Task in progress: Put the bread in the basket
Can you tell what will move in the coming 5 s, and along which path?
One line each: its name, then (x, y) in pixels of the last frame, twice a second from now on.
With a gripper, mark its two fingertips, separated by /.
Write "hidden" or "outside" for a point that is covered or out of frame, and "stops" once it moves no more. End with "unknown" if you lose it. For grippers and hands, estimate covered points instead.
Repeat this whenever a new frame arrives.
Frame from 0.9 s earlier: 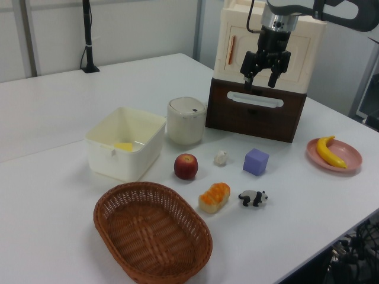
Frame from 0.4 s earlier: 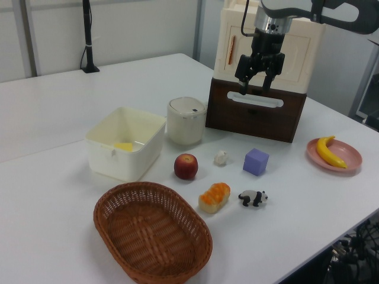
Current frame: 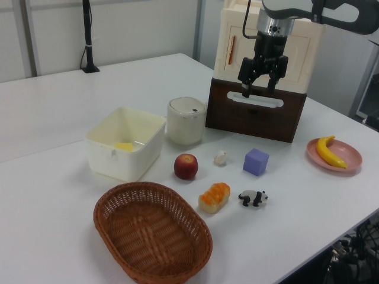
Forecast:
orange-topped bread: (214, 198) (214, 198) (214, 198) (214, 198) (214, 198) (214, 198) (214, 198) (214, 198) (214, 198) (214, 196) (210, 189)
gripper: (269, 92)/(246, 96) (265, 99)/(241, 102) (243, 113)/(240, 128) (230, 125)/(247, 139) (214, 144)/(235, 158) (209, 158)/(230, 173) (210, 167)/(231, 181) (205, 177)/(226, 191) (205, 181)/(226, 195) (207, 190)/(226, 203) (213, 194)/(218, 198)

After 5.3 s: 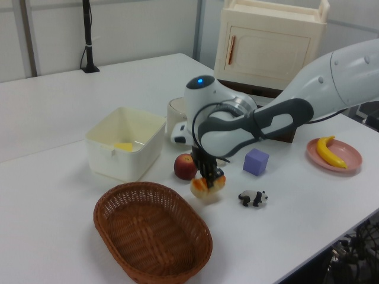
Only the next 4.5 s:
orange-topped bread: (208, 185) (190, 170) (176, 178) (164, 193) (161, 223) (162, 228) stops
gripper: (207, 184)/(210, 187) (188, 168)/(190, 172) (171, 169)/(173, 173) (163, 189)/(166, 196) (160, 183)/(170, 205) (169, 161)/(175, 183) (210, 113)/(200, 131) (257, 93)/(236, 100) (262, 90)/(235, 91) (270, 92)/(246, 97)

